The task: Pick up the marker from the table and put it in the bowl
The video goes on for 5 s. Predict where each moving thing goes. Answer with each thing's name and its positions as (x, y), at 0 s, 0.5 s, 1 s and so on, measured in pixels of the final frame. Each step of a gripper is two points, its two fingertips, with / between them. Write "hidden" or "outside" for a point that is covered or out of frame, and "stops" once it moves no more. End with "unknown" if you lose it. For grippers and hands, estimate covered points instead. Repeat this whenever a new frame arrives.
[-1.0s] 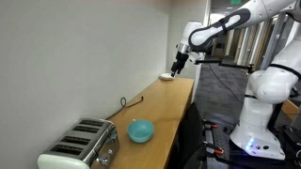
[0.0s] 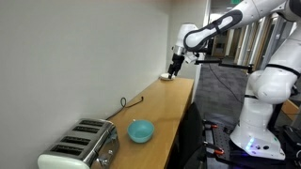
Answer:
white marker with purple cap: (140, 123) (140, 123) (140, 123) (140, 123) (140, 123) (140, 123) (140, 123) (140, 123) (140, 123) (140, 122) (139, 117)
gripper: (175, 75)/(170, 78) (163, 81)/(158, 84) (154, 90)/(149, 95) (146, 97)/(141, 102) (142, 104)/(137, 110) (139, 110)/(135, 115) (138, 112)/(133, 118) (139, 115)/(135, 121) (139, 119)/(135, 124) (138, 121)/(137, 122) (137, 118)/(136, 119)

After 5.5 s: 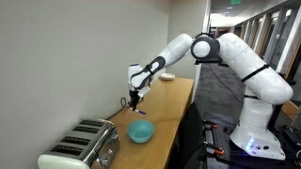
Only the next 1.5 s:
white marker with purple cap: (138, 111) (139, 114) (143, 120) (142, 129)
gripper: (135, 110)/(134, 110) (134, 113)/(134, 114) (138, 119)/(138, 120) (139, 121)/(139, 124)

